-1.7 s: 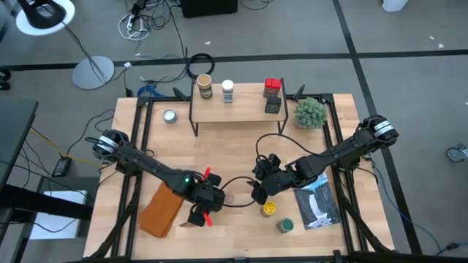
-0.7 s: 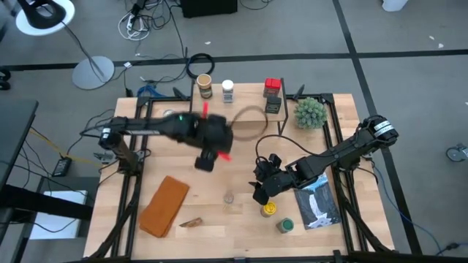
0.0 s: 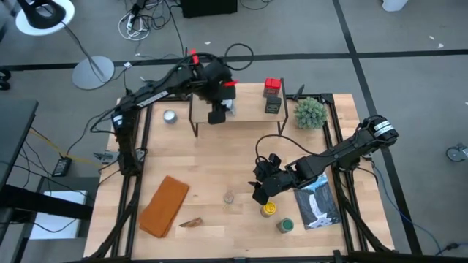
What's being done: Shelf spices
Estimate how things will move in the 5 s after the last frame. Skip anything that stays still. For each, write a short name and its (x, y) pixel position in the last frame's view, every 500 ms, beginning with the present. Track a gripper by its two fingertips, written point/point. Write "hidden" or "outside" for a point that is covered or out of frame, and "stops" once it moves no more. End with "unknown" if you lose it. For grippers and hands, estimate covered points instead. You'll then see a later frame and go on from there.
robot's left gripper: (228, 99)/(228, 109) (227, 98)/(227, 108) (229, 98)/(230, 107) (228, 98)/(230, 108) (228, 98)/(230, 108) (228, 98)/(230, 108) (228, 96)/(230, 109) (227, 93)/(230, 108) (228, 92)/(231, 108) (233, 90)/(235, 106) (230, 84)/(232, 101)

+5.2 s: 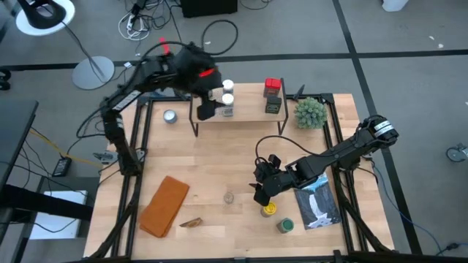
robot's left gripper: (222, 86)/(224, 105) (212, 113)/(213, 134) (192, 144)/(193, 163) (184, 153)/(186, 169) (183, 157)/(184, 172) (183, 157)/(184, 173) (184, 157)/(185, 174) (187, 159)/(188, 176) stops
robot's right gripper: (250, 185)/(254, 174) (249, 185)/(254, 175) (249, 185)/(253, 175) (248, 185)/(252, 174) (253, 188)/(257, 178) (259, 188)/(264, 178) (267, 197)/(273, 187) (266, 217)/(272, 206) (266, 213)/(272, 202) stops

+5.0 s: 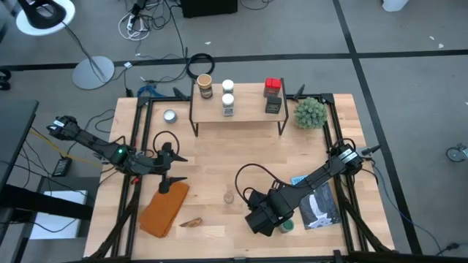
robot's right gripper: (266, 213)/(271, 202) (267, 214)/(272, 203) (267, 218)/(274, 200) (267, 215)/(277, 198) (266, 212)/(276, 195) (265, 214)/(274, 197) (265, 212)/(271, 194) (260, 210)/(268, 191) (261, 215)/(273, 197) (273, 226)/(289, 210) (297, 188)/(312, 176)

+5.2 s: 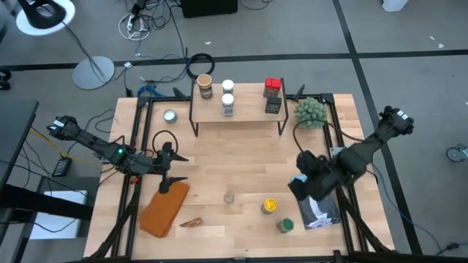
robot's right gripper: (289, 185)/(301, 173) (259, 185)/(269, 171) (254, 194)/(263, 178) (263, 206)/(272, 188) (267, 213)/(275, 196) (264, 213)/(271, 197) (264, 213)/(269, 203) (265, 210)/(270, 199) (257, 186)/(262, 176) (251, 136)/(255, 126) (249, 104)/(253, 94)

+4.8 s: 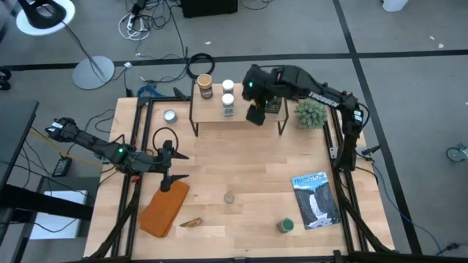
robot's right gripper: (251, 111)/(256, 101) (244, 98)/(249, 88) (241, 90)/(245, 81) (238, 82)/(243, 73) (239, 83)/(244, 74) (239, 83)/(244, 73) (247, 87)/(254, 78) (244, 111)/(250, 101) (248, 103)/(255, 95) (250, 92)/(258, 85) (257, 92)/(264, 85)

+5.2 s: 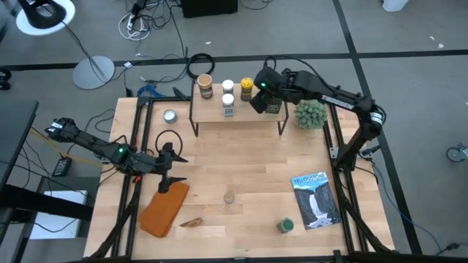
robot's right gripper: (261, 94)/(269, 86) (274, 124)/(282, 117) (283, 169)/(289, 162) (286, 200)/(288, 191) (277, 222)/(277, 212) (276, 227)/(276, 217) (278, 221)/(280, 208) (276, 225)/(277, 211) (276, 229)/(276, 208) (276, 233)/(276, 209) (291, 231)/(286, 209)

